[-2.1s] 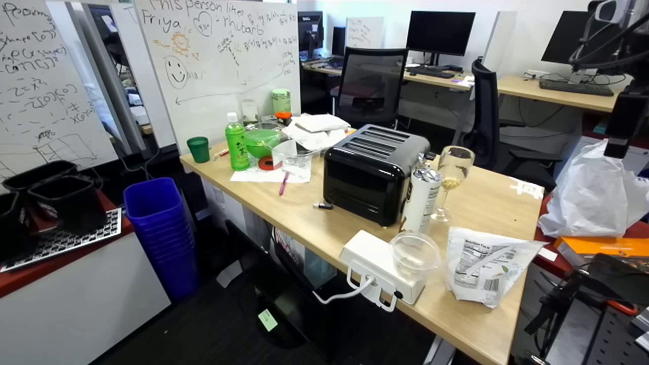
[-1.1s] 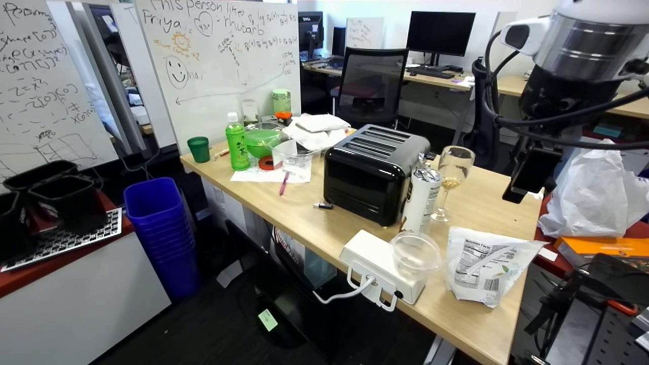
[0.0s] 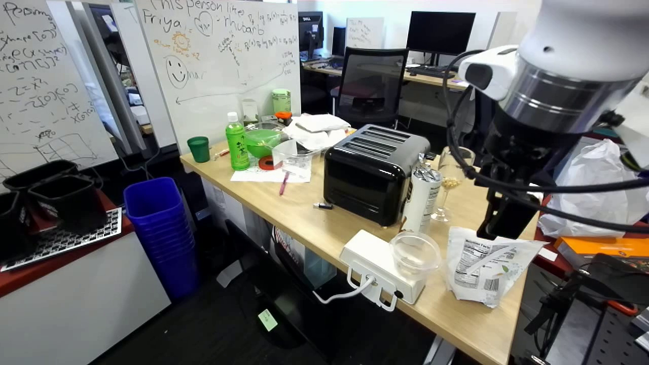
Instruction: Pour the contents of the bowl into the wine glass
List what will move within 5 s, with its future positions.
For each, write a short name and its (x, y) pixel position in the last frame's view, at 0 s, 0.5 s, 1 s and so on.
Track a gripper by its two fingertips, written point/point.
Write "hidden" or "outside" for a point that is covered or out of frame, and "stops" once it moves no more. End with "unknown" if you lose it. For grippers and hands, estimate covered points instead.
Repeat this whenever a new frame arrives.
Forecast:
clear plastic bowl: (415, 255) (415, 255) (415, 255) (415, 255) (415, 255) (415, 255) (410, 249) (401, 224) (400, 181) (403, 151) (407, 145)
gripper: (478, 184)/(483, 231) (450, 224)/(454, 273) (423, 242)/(420, 289) (417, 242)/(410, 285) (410, 251)/(401, 290) (405, 262)/(401, 283) (398, 263)/(397, 266) (382, 241)/(381, 243) (382, 185)/(380, 187) (390, 147)/(388, 147) (391, 146)/(390, 146)

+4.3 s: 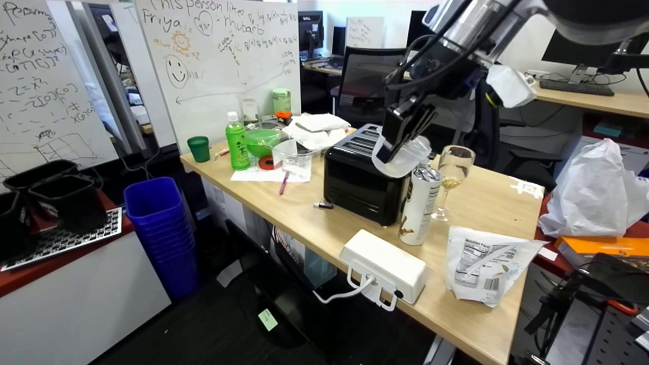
clear plastic bowl: (401, 155) (407, 145) (407, 145) (400, 139) (393, 134) (390, 127) (395, 118) (402, 111) (414, 114) (419, 120) (423, 120)
gripper: (384, 158)/(382, 159) (391, 146)/(390, 146) (391, 145)/(389, 146) (384, 129)/(382, 128) (377, 127)/(375, 127) (375, 127)/(373, 127) (377, 126)/(375, 125) (387, 107)/(385, 106) (404, 112)/(402, 110) (406, 115)/(404, 114) (411, 115)/(410, 114)

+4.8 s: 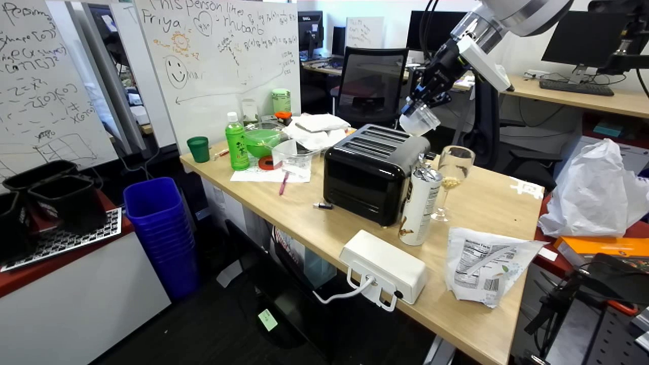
clear plastic bowl: (419, 120) (428, 121) (438, 122) (443, 123) (447, 122) (445, 116) (450, 115) (450, 117) (447, 119) stops
gripper: (406, 115)/(405, 114) (422, 114)/(420, 112) (427, 116)/(426, 114) (431, 119)/(429, 117) (435, 117)/(434, 114) (434, 109)/(432, 106) (439, 106)/(438, 104) (438, 110)/(437, 108) (434, 111)/(433, 108) (434, 111)/(433, 109) (432, 116)/(431, 114)

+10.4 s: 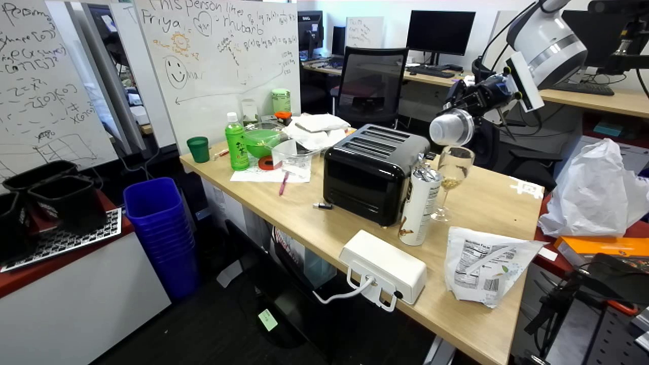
clear plastic bowl: (452, 129) (450, 129) (450, 121) (448, 122) (449, 123) (451, 124) (451, 124) (450, 122) (449, 119) stops
gripper: (440, 120)/(439, 118) (439, 121)/(437, 119) (439, 113)/(438, 110) (437, 114)/(436, 111) (437, 115)/(436, 113) (438, 116)/(437, 114) (439, 116)/(438, 114) (438, 112)/(437, 110) stops

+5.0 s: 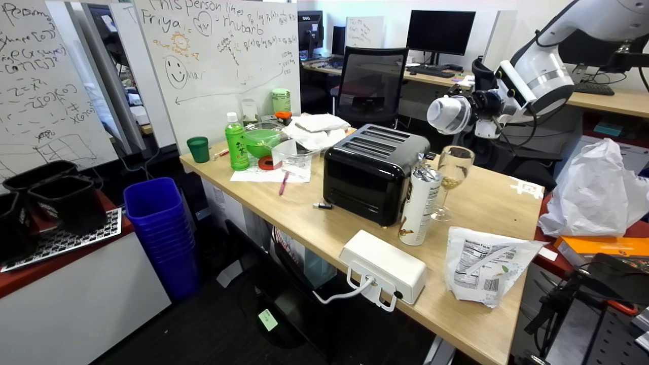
clear plastic bowl: (449, 115) (449, 115) (452, 117) (454, 121) (457, 128) (465, 142) (475, 145) (484, 147) (489, 154) (493, 167) (498, 179)
gripper: (437, 107)/(436, 105) (437, 107)/(436, 105) (438, 112)/(437, 110) (442, 112)/(440, 109) (444, 120)/(442, 118) (449, 137)/(448, 135) (464, 140)/(463, 138) (478, 144)/(477, 142) (477, 145)/(476, 142) (473, 170)/(472, 169) (485, 182)/(483, 181)

